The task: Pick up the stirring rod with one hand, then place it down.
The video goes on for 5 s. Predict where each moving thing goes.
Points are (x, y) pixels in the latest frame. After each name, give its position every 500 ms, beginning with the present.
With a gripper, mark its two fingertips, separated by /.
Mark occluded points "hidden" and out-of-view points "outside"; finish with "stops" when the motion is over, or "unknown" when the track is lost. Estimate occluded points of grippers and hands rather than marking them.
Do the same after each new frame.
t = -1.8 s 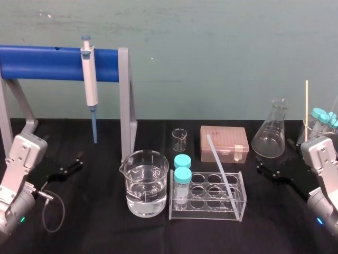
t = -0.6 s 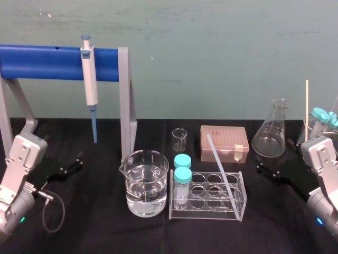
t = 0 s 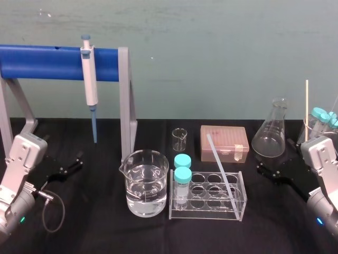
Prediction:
translucent white stirring rod: (223, 177) (223, 177) (223, 177) (223, 177) (223, 177) (223, 177) (223, 177) (223, 177) (226, 166) (231, 139) (237, 112)
robot's right gripper: (256, 156)/(285, 141) (259, 140)/(288, 127) (232, 147)/(255, 133) (211, 166)/(231, 150) (202, 166)/(223, 150) (202, 165)/(222, 149) (207, 161)/(218, 152) (213, 158)/(215, 156) (213, 155)/(215, 153) (221, 137)/(223, 136) (234, 98)/(236, 96)

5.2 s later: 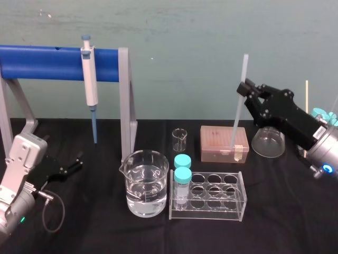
translucent white stirring rod: (239, 101) (241, 92) (239, 94) (238, 95) (237, 96) (236, 97) (235, 97) (235, 97) (235, 98) (237, 103) (241, 128)
robot's right gripper: (239, 82)/(241, 80) (240, 76)/(243, 74) (238, 76)/(240, 75) (237, 78)/(239, 76) (236, 78)/(238, 77) (234, 79)/(237, 78) (234, 79)/(236, 78) (234, 80)/(236, 78) (234, 80)/(236, 78) (235, 84)/(237, 83) (240, 112)/(241, 110)

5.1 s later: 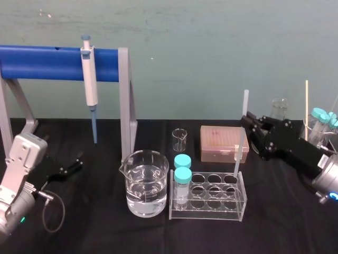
translucent white stirring rod: (241, 133) (237, 144) (235, 155) (233, 161) (232, 165) (232, 168) (231, 171) (228, 174) (223, 178) stops
robot's right gripper: (240, 117)/(242, 115) (236, 129)/(237, 127) (233, 140)/(234, 138) (231, 147)/(232, 145) (229, 153)/(230, 152) (227, 157)/(229, 156) (226, 158)/(228, 156) (223, 159)/(229, 153) (218, 164)/(232, 148) (227, 148)/(249, 131) (250, 155)/(278, 150)

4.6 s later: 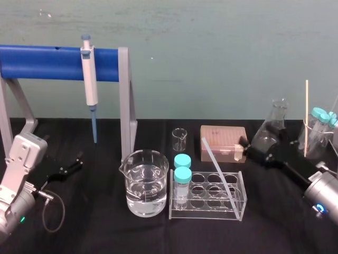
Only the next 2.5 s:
robot's right gripper: (239, 137)/(264, 124) (248, 162)/(275, 157) (248, 160)/(276, 155) stops

